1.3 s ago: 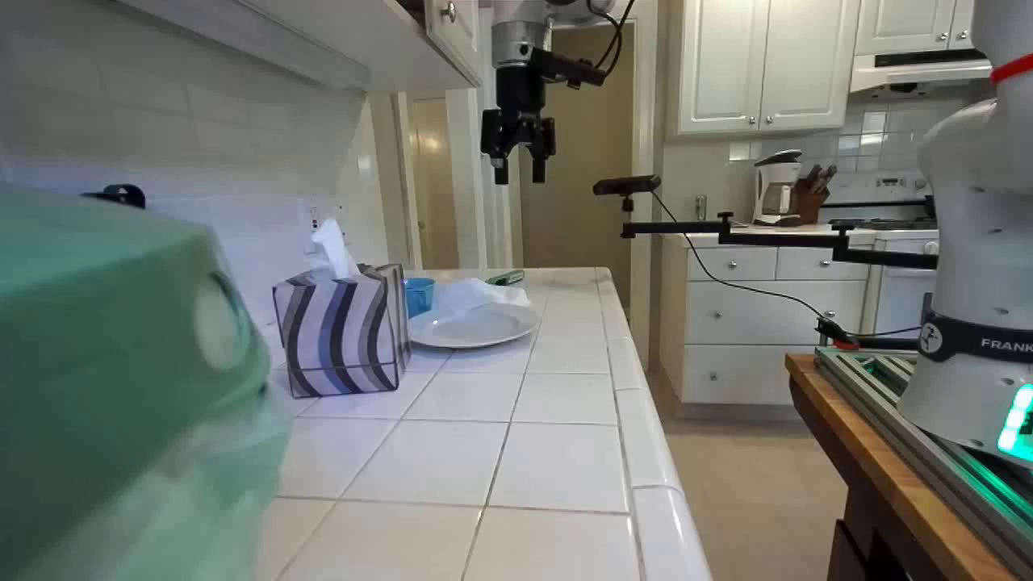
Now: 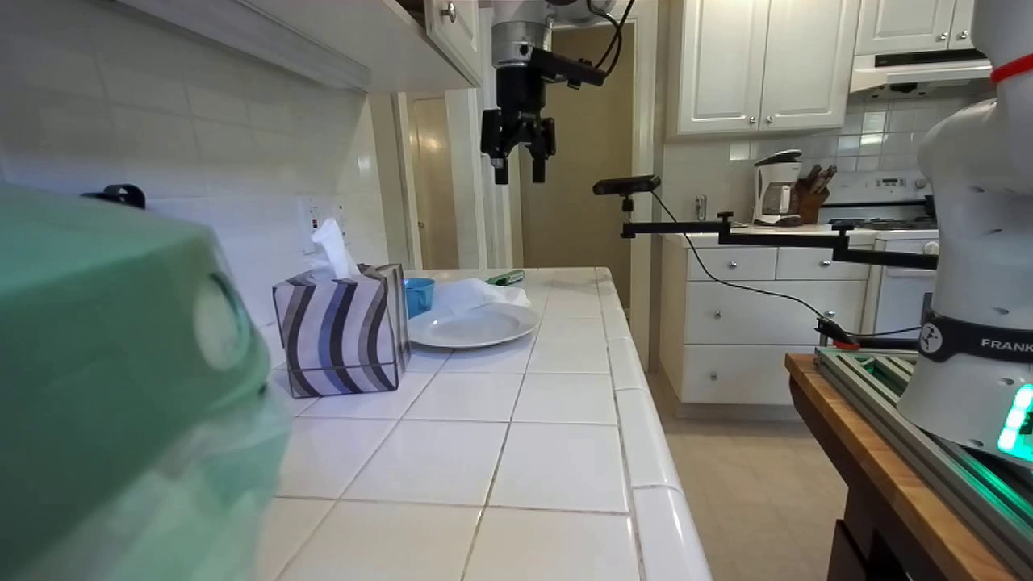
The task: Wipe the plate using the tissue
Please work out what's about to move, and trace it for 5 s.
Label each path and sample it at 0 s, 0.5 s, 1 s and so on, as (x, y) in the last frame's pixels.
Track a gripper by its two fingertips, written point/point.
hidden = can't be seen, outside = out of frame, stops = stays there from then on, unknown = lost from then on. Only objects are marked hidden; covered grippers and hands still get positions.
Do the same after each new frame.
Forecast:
white tissue: (478, 297) (478, 297) (478, 297) (478, 297) (478, 297) (478, 297) (479, 298) (479, 296) (491, 281) (491, 273) (470, 298)
gripper: (537, 182)/(504, 185) (537, 185)/(503, 188) (519, 229)/(484, 236) (512, 252)/(477, 262) (507, 270)/(472, 279) (506, 282)/(471, 292) (499, 295)/(480, 301) (488, 298)/(488, 298) (499, 261)/(499, 261) (504, 242)/(504, 242) (479, 273)/(478, 274)

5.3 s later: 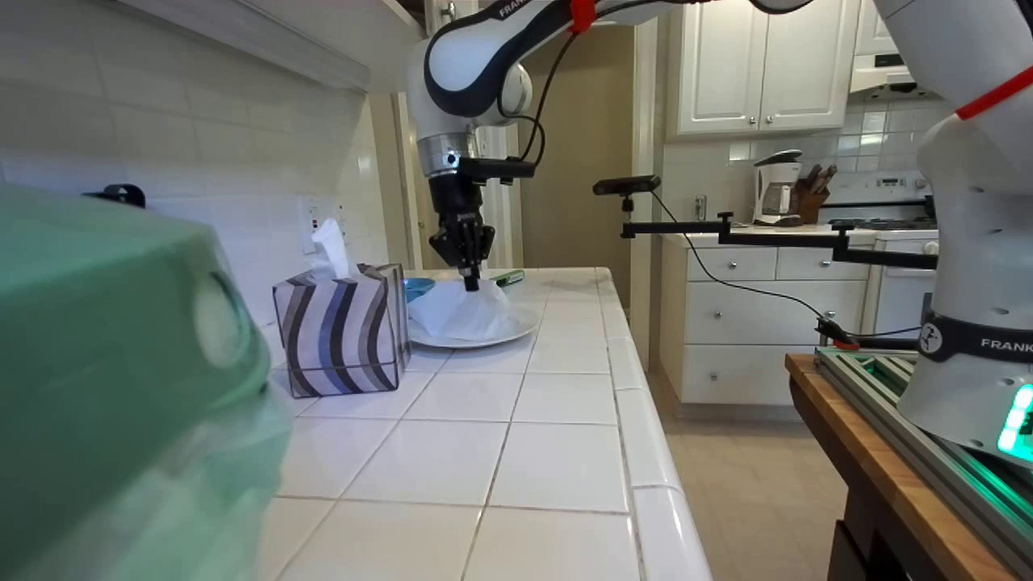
white tissue: (463, 313) (460, 316) (457, 318) (445, 321) (435, 323) (440, 328) (452, 328) (471, 322) (466, 321) (450, 325) (457, 328)
gripper: (475, 289)/(475, 289) (473, 294)/(473, 294) (467, 308)/(467, 308) (447, 313)/(447, 313) (438, 328)/(438, 328) (436, 334)/(436, 334) (468, 337)/(468, 337) (489, 324)/(488, 324) (481, 323)/(481, 323) (457, 325)/(457, 326) (442, 339)/(441, 339)

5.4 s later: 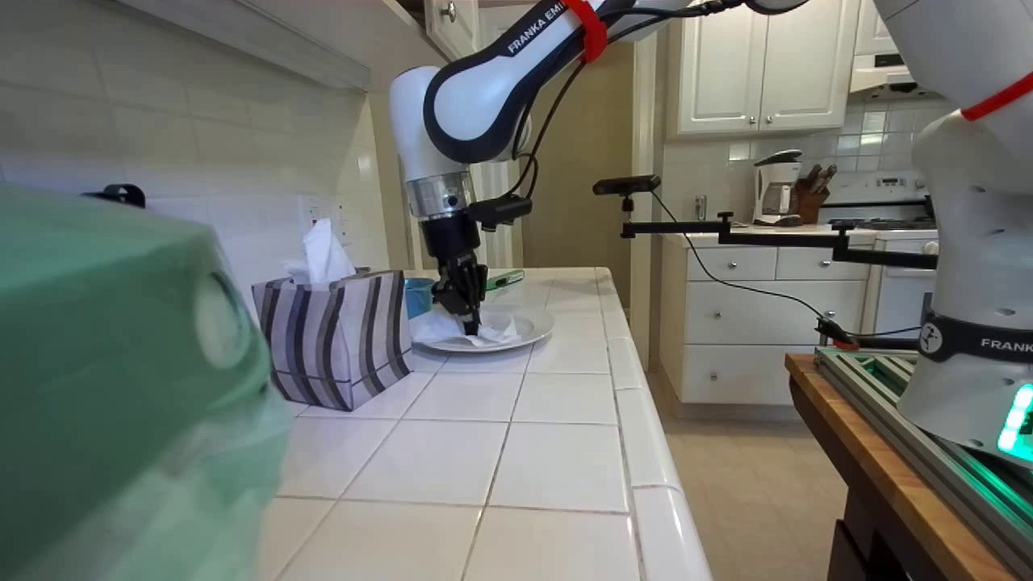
white tissue: (467, 331) (476, 330) (489, 332) (500, 329) (503, 323) (487, 320) (467, 324) (447, 333) (462, 338) (479, 334) (485, 329)
gripper: (475, 334)/(475, 334) (482, 329)/(482, 329) (504, 323)/(503, 323) (520, 330)/(520, 330) (522, 323)/(522, 323) (499, 319)/(499, 319) (465, 325)/(465, 325) (449, 339)/(449, 339) (469, 335)/(469, 335) (499, 332)/(499, 332) (507, 328)/(507, 329)

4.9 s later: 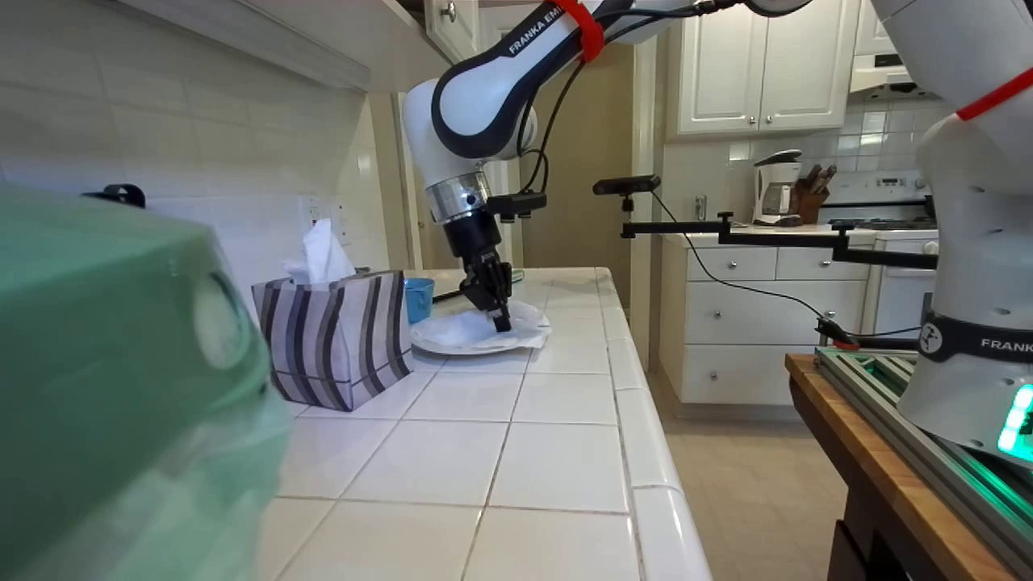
white tissue: (487, 329) (473, 326) (456, 324) (446, 328) (449, 320) (464, 311) (478, 302) stops
gripper: (506, 329)/(506, 329) (497, 324)/(497, 325) (464, 325)/(464, 325) (448, 336)/(447, 337) (456, 283)/(456, 284) (476, 265)/(476, 265) (488, 271)/(488, 272) (497, 292)/(497, 292) (499, 287)/(488, 292) (506, 219)/(475, 230) (516, 186)/(485, 196)

